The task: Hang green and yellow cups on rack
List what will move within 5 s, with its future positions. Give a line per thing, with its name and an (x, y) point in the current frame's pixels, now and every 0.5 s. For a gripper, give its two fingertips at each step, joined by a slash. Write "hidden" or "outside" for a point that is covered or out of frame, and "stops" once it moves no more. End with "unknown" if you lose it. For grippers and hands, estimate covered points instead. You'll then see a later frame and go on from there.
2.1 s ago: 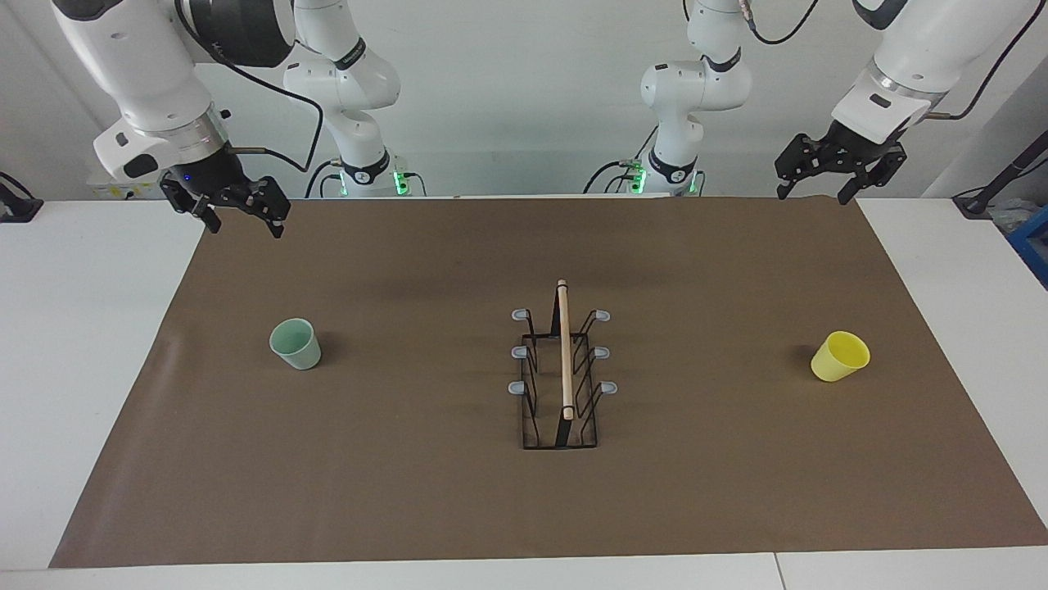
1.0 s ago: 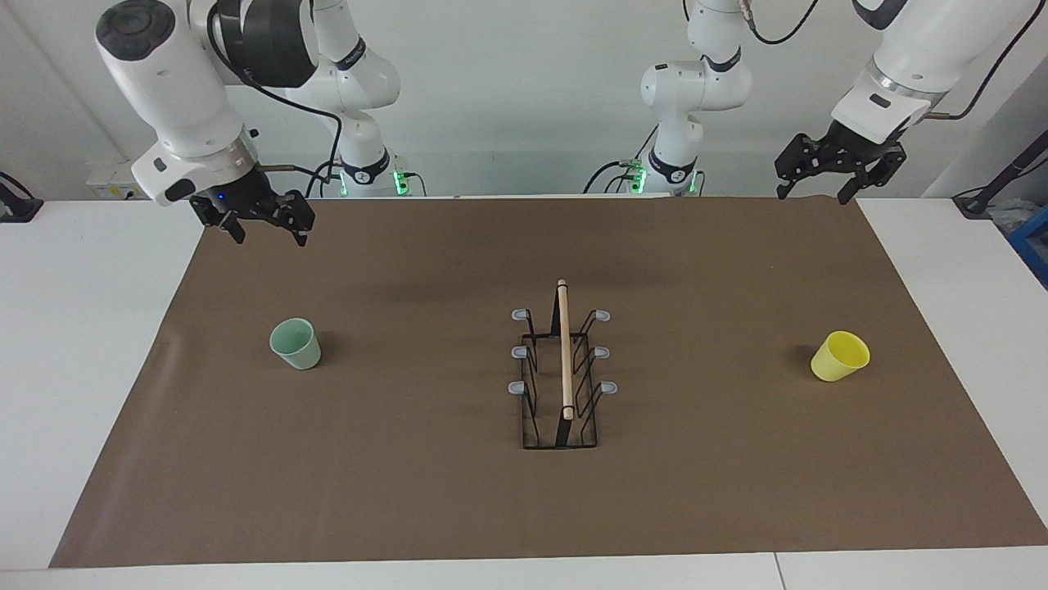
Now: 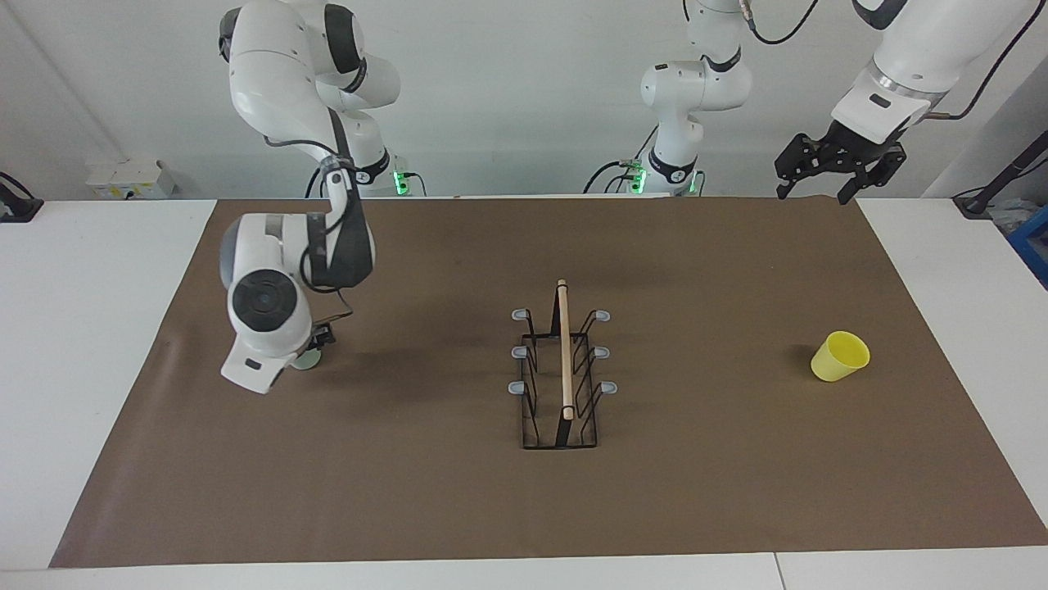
green cup: (295, 343) (295, 342) (295, 341) (290, 343) (299, 337) (312, 324) (318, 309) (346, 293) (387, 299) (428, 291) (456, 280)
robot's left gripper: (785, 194)/(842, 198) (785, 194)/(841, 198) (789, 195)/(845, 199) (821, 239)/(875, 238) (869, 284)/(915, 275) (887, 330)/(905, 306) (912, 362)/(894, 326) (890, 359)/(854, 325) (872, 357)/(830, 329) (867, 369)/(821, 347) (860, 375)/(814, 352)
robot's right gripper: (281, 370)/(325, 346) (294, 371)/(321, 335) (292, 363)/(312, 325) (286, 364)/(299, 336) (290, 366)/(304, 338) (314, 355)/(335, 329) (300, 327)/(331, 302) (321, 295)/(356, 269) (378, 319)/(412, 288) (427, 312)/(455, 277) (466, 301)/(494, 268)

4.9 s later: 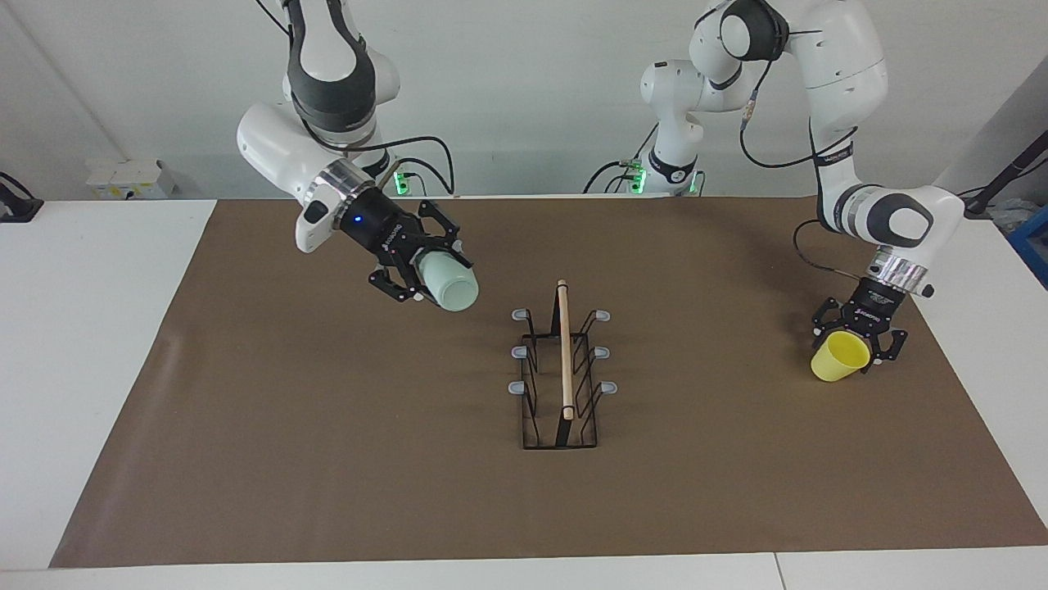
green cup: (447, 280) (476, 279) (481, 292) (510, 293) (521, 293) (527, 294) (528, 301) (531, 314) (523, 326) stops
yellow cup: (840, 356) (838, 357) (844, 359) (871, 353) (839, 349) (804, 346) (737, 345) (673, 339) (644, 319) (631, 305) (620, 308)
robot's left gripper: (863, 373)/(817, 350) (851, 382)/(811, 361) (859, 392)/(823, 373) (905, 379)/(865, 360) (882, 373)/(850, 350) (789, 375)/(786, 351) (697, 369)/(716, 351) (654, 360)/(687, 347) (631, 338)/(663, 326) (624, 324)/(655, 314) (618, 327)/(646, 316)
robot's right gripper: (452, 302)/(479, 269) (467, 310)/(496, 280) (486, 312)/(515, 283) (509, 314)/(536, 287) (525, 311)/(550, 284) (523, 315)/(548, 289) (524, 322)/(549, 297) (527, 332)/(550, 307) (516, 336)/(548, 303) (494, 344)/(531, 312) (461, 335)/(503, 307)

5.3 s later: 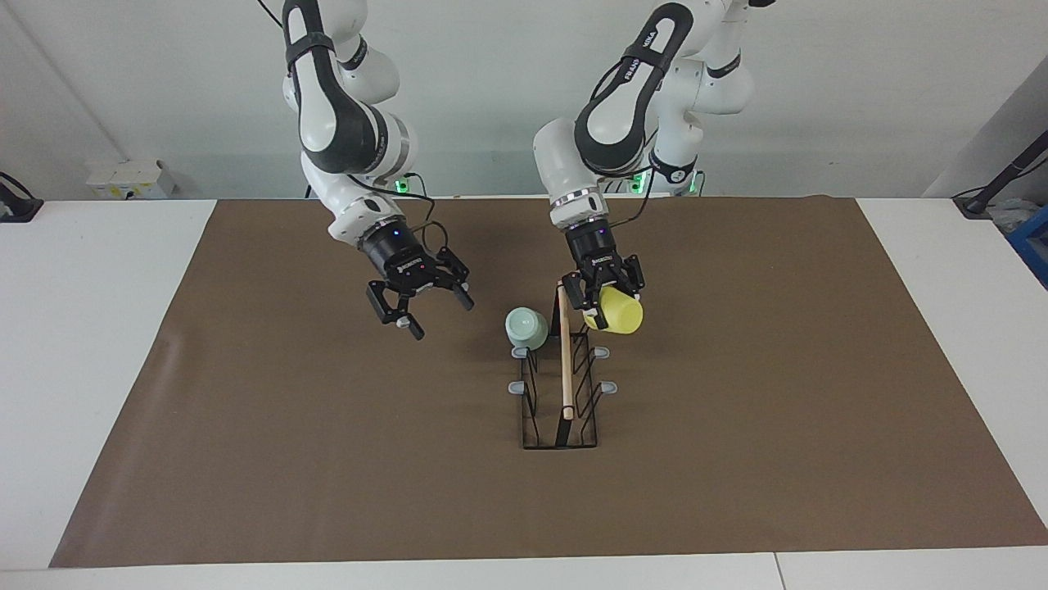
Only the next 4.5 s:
yellow cup: (614, 310) (607, 313) (596, 326) stops
robot's left gripper: (608, 330)/(637, 320) (601, 330)/(631, 320) (585, 322)/(625, 309) (596, 325)/(640, 307) (638, 331)/(689, 320) (697, 295)/(752, 300) (752, 245)/(809, 253) (763, 224)/(821, 231) (756, 219)/(812, 224) (755, 218)/(811, 222)
robot's right gripper: (425, 336)/(470, 309) (371, 349)/(415, 326) (342, 354)/(378, 331) (327, 354)/(350, 322) (309, 353)/(341, 317) (291, 324)/(343, 301) (269, 277)/(329, 267) (237, 229)/(299, 226) (233, 216)/(294, 214) (216, 217)/(276, 217)

